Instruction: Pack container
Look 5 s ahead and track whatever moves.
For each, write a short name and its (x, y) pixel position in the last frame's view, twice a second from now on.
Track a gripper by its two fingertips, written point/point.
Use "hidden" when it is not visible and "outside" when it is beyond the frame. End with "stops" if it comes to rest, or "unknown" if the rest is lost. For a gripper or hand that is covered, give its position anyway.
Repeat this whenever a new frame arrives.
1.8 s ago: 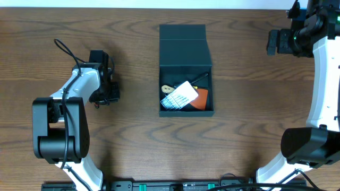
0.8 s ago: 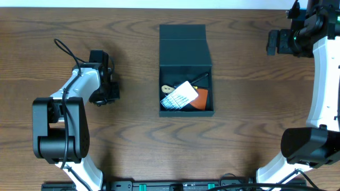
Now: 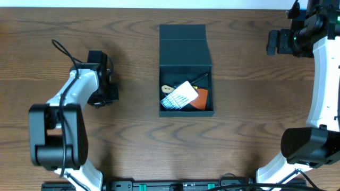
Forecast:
left gripper: (105, 106)/(97, 107) (118, 92)/(110, 91) (185, 101)/(180, 97) (186, 105)/(181, 101) (188, 109)/(182, 105) (159, 85)/(148, 74) (146, 85)/(144, 73) (149, 73)/(143, 63) (152, 66)/(141, 56) stops
right gripper: (269, 54)/(271, 33) (269, 54)/(271, 33) (269, 55)/(271, 33) (269, 55)/(271, 33) (269, 55)/(271, 33) (266, 49)/(267, 29) (245, 49)/(248, 44) (231, 49)/(232, 45) (222, 50)/(218, 44) (220, 52)/(211, 42) (215, 55)/(208, 41)

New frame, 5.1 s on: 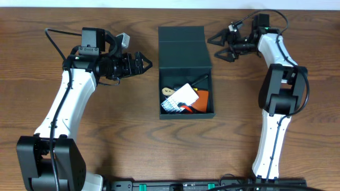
dark green hinged box: (186, 73) (186, 73) (183, 67) (183, 63) (182, 60) (182, 59) (180, 59) (177, 61) (179, 67) stops
small red-handled pliers: (186, 108) (186, 108) (186, 106) (186, 106) (186, 106) (186, 107) (185, 109) (183, 110) stops
right gripper: (215, 55)/(208, 41) (208, 53)/(203, 33) (205, 41)/(201, 25) (205, 37)/(201, 26) (206, 36)/(202, 23) (208, 39)/(200, 23) (208, 42)/(200, 25) (206, 46)/(201, 27) (208, 52)/(205, 35) (211, 56)/(206, 42) (215, 58)/(206, 49)

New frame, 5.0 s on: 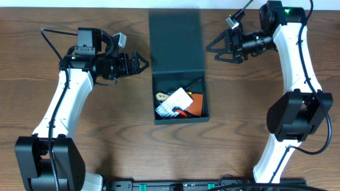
dark green hinged box: (178, 66) (179, 77) (179, 77) (179, 77) (179, 77) (179, 77) (174, 69) (172, 63) (171, 62) (172, 60) (175, 71)
left gripper: (149, 64)/(137, 53) (149, 64)/(137, 53) (149, 64)/(137, 53) (149, 64)/(137, 53) (149, 64)/(137, 53) (149, 64)/(137, 53) (148, 64)/(137, 53) (148, 64)/(137, 53) (138, 61)/(126, 51) (130, 59)/(116, 48) (131, 59)/(117, 48)
right gripper: (215, 58)/(206, 49) (232, 49)/(229, 47) (225, 52)/(224, 49) (211, 59)/(210, 57) (204, 59)/(203, 57) (203, 62)/(202, 59) (196, 46)/(195, 43) (194, 40)/(194, 36) (195, 39)/(195, 34) (199, 33)/(199, 26) (204, 44)/(203, 35)

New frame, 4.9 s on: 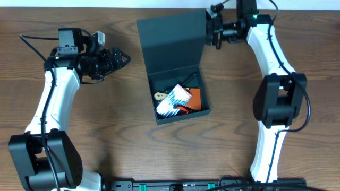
dark green hinged box: (174, 65) (180, 95) stops
left gripper: (131, 59)/(117, 48) (131, 58)/(117, 48) (143, 65)/(132, 53) (143, 75)/(136, 64) (160, 91)/(160, 77) (181, 93)/(175, 82) (192, 95)/(184, 87) (194, 96)/(187, 89) (195, 96)/(188, 90) (193, 88)/(185, 81) (169, 89)/(152, 84)
right gripper: (205, 38)/(204, 28) (202, 67)/(201, 65) (227, 59)/(229, 52) (242, 57)/(242, 42) (241, 58)/(241, 42) (241, 59)/(241, 41) (245, 58)/(244, 41) (249, 58)/(248, 39) (250, 58)/(249, 39) (250, 46)/(250, 27) (253, 59)/(252, 40)

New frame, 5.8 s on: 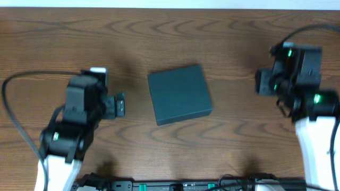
left gripper: (122, 95)/(88, 94) (112, 109)/(73, 109) (113, 110)/(73, 110) (113, 110)/(73, 110) (113, 110)/(73, 110) (113, 110)/(73, 110) (113, 110)/(73, 110) (113, 110)/(73, 110) (113, 110)/(73, 110) (112, 110)/(73, 110) (110, 111)/(72, 111)
right gripper: (258, 92)/(258, 72) (248, 112)/(282, 110) (246, 120)/(280, 118) (252, 123)/(288, 122) (244, 117)/(281, 114) (228, 110)/(261, 103) (228, 110)/(261, 102) (233, 108)/(266, 103) (236, 107)/(269, 103) stops

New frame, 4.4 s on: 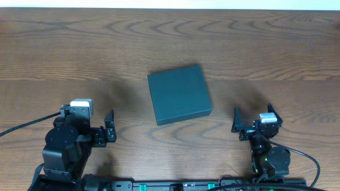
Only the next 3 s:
left gripper: (113, 110)/(73, 110) (109, 112)/(71, 112) (112, 108)/(76, 108) (114, 103)/(81, 103) (116, 106)/(84, 106) stops

